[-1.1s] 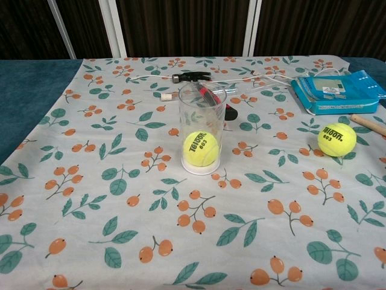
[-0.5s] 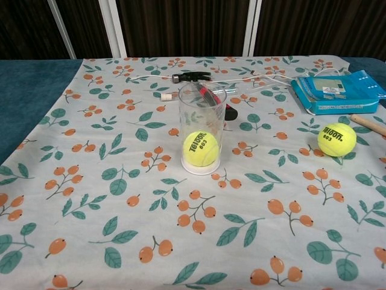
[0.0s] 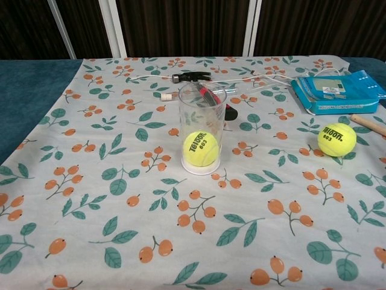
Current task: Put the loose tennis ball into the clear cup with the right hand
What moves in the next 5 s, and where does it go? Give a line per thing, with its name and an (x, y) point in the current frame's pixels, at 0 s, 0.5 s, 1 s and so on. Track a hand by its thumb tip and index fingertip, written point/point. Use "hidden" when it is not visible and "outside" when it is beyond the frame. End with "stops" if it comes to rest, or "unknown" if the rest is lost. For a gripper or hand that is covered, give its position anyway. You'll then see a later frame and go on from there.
yellow tennis ball: (337, 140) (337, 140) (337, 140) (337, 140) (337, 140) (334, 133) (324, 109) (295, 72) (252, 62) (227, 64) (208, 75)
right robot hand: outside outside (378, 138)/(354, 98) (364, 153)/(333, 115) (353, 152)/(328, 119) (345, 145)/(325, 117) (336, 121)/(317, 91) (308, 85)/(288, 51) (266, 75)/(243, 40) (241, 78)/(220, 42) (223, 85)/(202, 49)

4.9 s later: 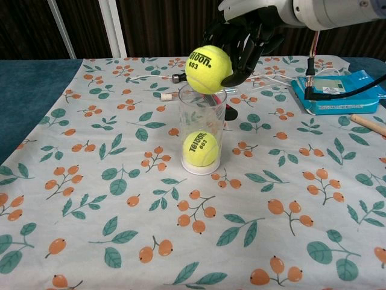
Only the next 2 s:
yellow tennis ball: (209, 69) (202, 108) (201, 120) stops
right robot hand: (222, 83)/(203, 47) (227, 92)/(198, 60) (239, 66)/(207, 26) (344, 14)/(320, 0) outside

